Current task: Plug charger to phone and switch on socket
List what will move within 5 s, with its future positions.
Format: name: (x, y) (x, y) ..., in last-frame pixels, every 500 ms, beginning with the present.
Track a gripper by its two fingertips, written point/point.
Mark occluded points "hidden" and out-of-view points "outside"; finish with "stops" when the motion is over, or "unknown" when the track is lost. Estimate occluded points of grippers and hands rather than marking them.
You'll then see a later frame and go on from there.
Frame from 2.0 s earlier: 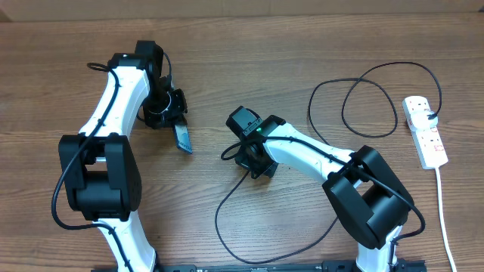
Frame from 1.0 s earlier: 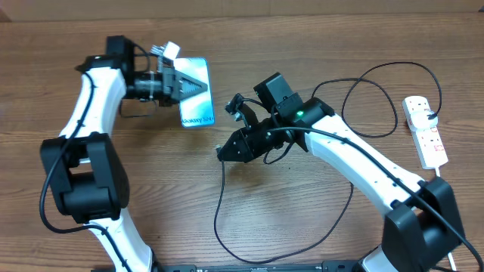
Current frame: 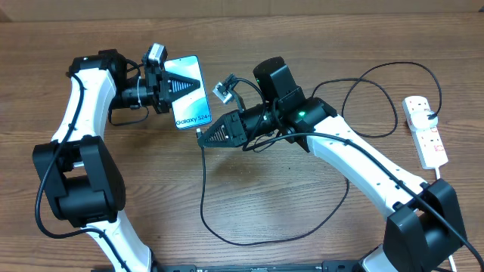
robot's right gripper: (202, 142)/(202, 142) (200, 138)/(200, 138) (201, 137)/(201, 137) (201, 135)/(201, 135) (197, 136)/(197, 136) (194, 136)/(194, 136) (194, 139)/(194, 139) (199, 133)/(199, 133) stops

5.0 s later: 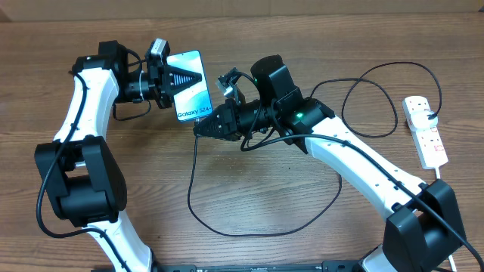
Galaxy S24+ smartphone: (190, 85) (190, 85) (190, 85) (190, 85) (192, 86) (195, 87) (199, 88) (200, 88) (198, 87) (183, 87) (175, 87)
black charger cable: (321, 142) (321, 142) (321, 142) (321, 142) (320, 142) (319, 142) (319, 142) (323, 143) (328, 145) (334, 145) (339, 145)
robot's left gripper: (200, 78)/(200, 78) (200, 78)/(200, 78) (200, 78)/(200, 78) (200, 78)/(200, 78) (201, 78)/(201, 78) (206, 79)/(206, 79) (211, 80)/(211, 80) (212, 80)/(212, 80) (212, 80)/(212, 80) (191, 77)/(191, 77) (182, 83)/(182, 83)
robot's right gripper: (198, 131)/(198, 131) (198, 131)/(198, 131) (197, 131)/(197, 131) (196, 131)/(196, 131) (199, 132)/(199, 132) (200, 133)/(200, 133) (204, 135)/(204, 135) (211, 132)/(211, 132) (213, 130)/(213, 130) (236, 142)/(236, 142) (285, 138)/(285, 138)

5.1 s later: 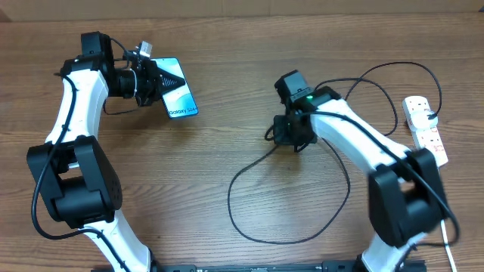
Galaxy S24+ smartphone: (175, 88) (174, 91) (173, 93) (173, 93) (173, 93) (173, 94) (173, 94) (174, 92) (178, 81) (181, 77) (176, 78)
black charger cable: (340, 145) (340, 145) (340, 146) (340, 146) (340, 146) (340, 146) (340, 146) (339, 145) (332, 144) stops
robot's left gripper: (182, 83)/(182, 83) (181, 87)/(181, 87) (180, 89)/(180, 89) (180, 90)/(180, 89) (180, 90)/(180, 89) (180, 90)/(180, 90) (180, 90)/(180, 90) (180, 89)/(181, 89) (188, 71)/(188, 71) (192, 69)/(192, 69) (183, 68)/(183, 68)
robot's right gripper: (285, 140)/(285, 140) (281, 137)/(298, 139) (270, 148)/(289, 155) (280, 148)/(284, 150) (281, 145)/(289, 150) (278, 148)/(280, 148) (277, 144)/(283, 147) (275, 142)/(275, 142) (232, 137)/(232, 137) (226, 142)/(226, 142) (265, 137)/(282, 140)

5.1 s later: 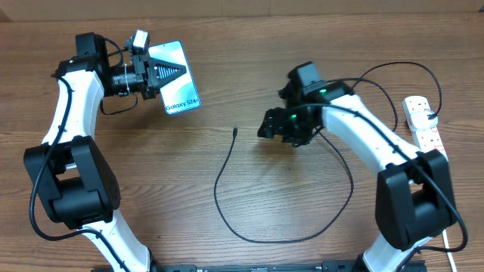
Galaxy S24+ smartphone: (175, 78) (147, 82) (149, 86) (149, 87) (149, 87) (149, 87) (149, 87) (149, 87) (149, 83) (150, 79) (178, 80)
robot's left gripper: (183, 70)/(183, 70) (157, 76)/(157, 76) (158, 80)/(158, 80) (158, 80)/(158, 80) (158, 80)/(158, 80) (158, 80)/(158, 80) (158, 80)/(158, 80) (158, 80)/(158, 80) (158, 80)/(158, 80) (158, 70)/(158, 70) (186, 72)/(186, 72)
robot's right gripper: (260, 135)/(282, 139) (240, 135)/(258, 138) (231, 138)/(245, 138) (234, 135)/(244, 135) (244, 136)/(244, 136) (266, 140)/(273, 141) (267, 143)/(272, 144) (264, 140)/(268, 141) (264, 138)/(264, 138) (225, 142)/(225, 142) (203, 150)/(203, 150)

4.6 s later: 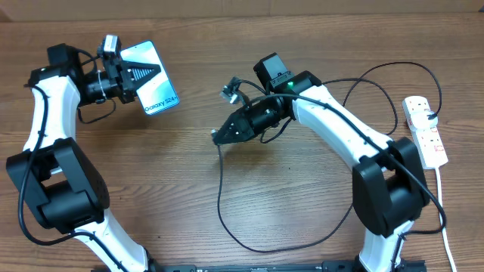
Galaxy S24+ smartphone: (150, 78) (179, 80) (186, 81) (186, 81) (186, 80) stops
black charger cable: (332, 148) (329, 147) (326, 144) stops
robot's left gripper: (160, 69)/(159, 69) (190, 72)/(190, 72) (196, 74)/(196, 73) (196, 73)/(196, 73) stops
robot's right gripper: (217, 142)/(217, 142) (201, 148)/(201, 148) (198, 134)/(198, 134) (199, 127)/(199, 127) (199, 128)/(199, 128) (197, 125)/(197, 125) (197, 126)/(197, 126) (197, 126)/(197, 126) (197, 126)/(197, 126) (200, 123)/(200, 123) (197, 120)/(197, 120)

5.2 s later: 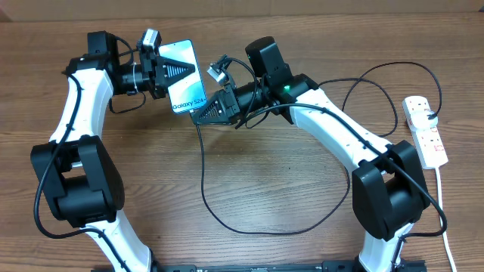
Galaxy S24+ smartphone: (183, 76) (180, 75) (176, 75) (185, 77) (191, 78) (192, 77) (192, 77) (189, 75) (194, 77) (200, 79) (208, 81)
robot's left gripper: (194, 70)/(194, 69) (189, 68)/(189, 68) (189, 69)/(189, 68) (190, 70)/(190, 70) (203, 72)/(203, 71) (203, 71)/(203, 71) (203, 71)/(203, 71) (201, 69)/(201, 69) (199, 68)/(199, 68) (207, 73)/(207, 72) (222, 77)/(222, 76)
robot's right gripper: (196, 120)/(196, 120) (191, 116)/(191, 116) (190, 114)/(190, 114) (188, 98)/(194, 101) (203, 106)/(214, 113) (205, 115)/(209, 116) (201, 118)/(203, 119) (199, 115)/(200, 115) (195, 106)/(198, 107) (207, 88)/(212, 92) (212, 96)/(212, 96)

